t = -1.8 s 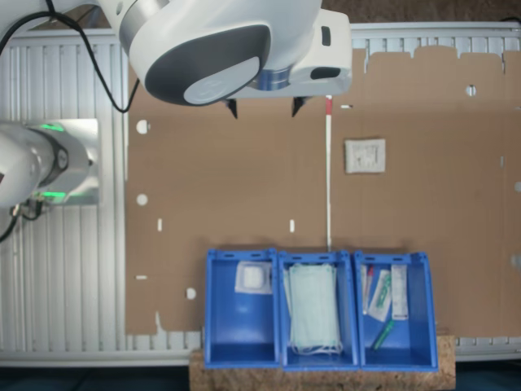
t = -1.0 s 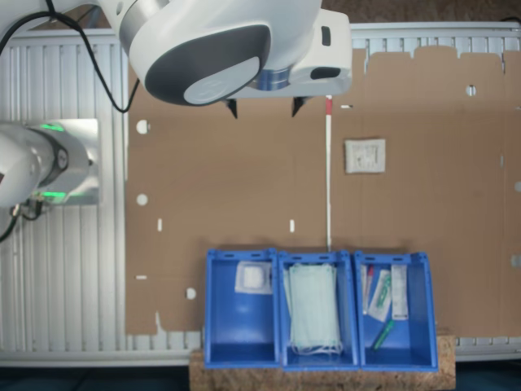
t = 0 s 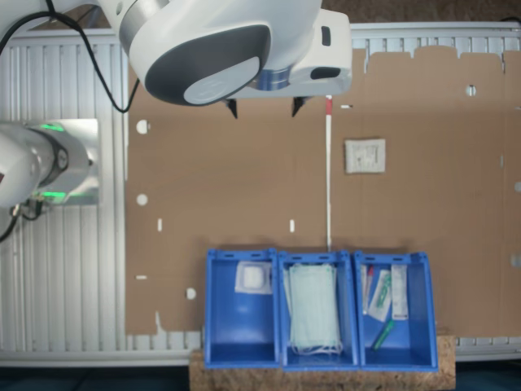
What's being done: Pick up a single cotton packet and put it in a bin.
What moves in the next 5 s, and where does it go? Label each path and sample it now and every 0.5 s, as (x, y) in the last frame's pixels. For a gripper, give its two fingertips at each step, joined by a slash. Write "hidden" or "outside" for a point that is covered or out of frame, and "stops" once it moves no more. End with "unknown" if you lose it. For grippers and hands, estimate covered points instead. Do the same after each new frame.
gripper: (292, 112)/(238, 113) (292, 113)/(239, 114) (310, 138)/(259, 134) (334, 152)/(282, 148) (352, 151)/(299, 145) (353, 142)/(301, 135) (352, 121)/(302, 115) (353, 119)/(305, 115) (360, 124)/(316, 121) (363, 120)/(324, 119) (395, 117)/(355, 118)

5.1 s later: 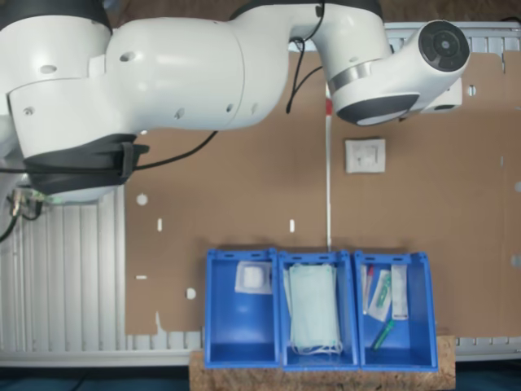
gripper: (401, 118)/(361, 120) (404, 127)/(366, 129) (387, 139)/(351, 141) (385, 154)/(350, 156) (376, 158)/(342, 161) (373, 158)/(339, 161) (373, 159)/(339, 162) (373, 166)/(339, 169) stops

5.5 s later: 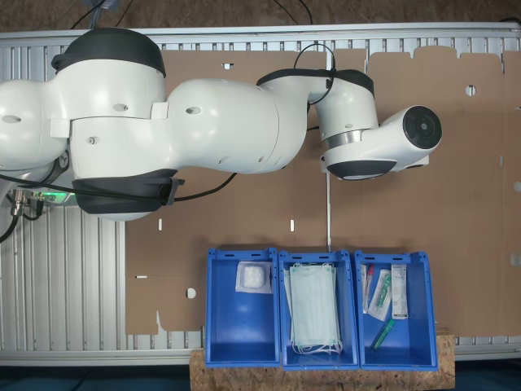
gripper: (372, 169)/(338, 171) (362, 169)/(347, 170) (357, 170)/(353, 170) (357, 170)/(353, 170) (363, 165)/(359, 166) (396, 151)/(390, 152) (378, 148)/(371, 148) (336, 153)/(329, 154) (292, 175)/(285, 175) (279, 207)/(272, 206) (269, 247)/(262, 245)

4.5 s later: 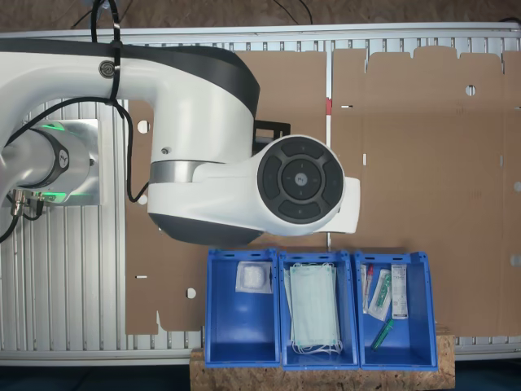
gripper: (279, 207)/(272, 206) (269, 247)/(262, 245) (257, 270)/(251, 268) (252, 287)/(245, 285) (249, 294)/(243, 292) (250, 292)/(244, 291) (247, 303)/(240, 301) (254, 312)/(247, 311) (260, 314)/(253, 312) (273, 317)/(244, 309) (282, 319)/(237, 307)

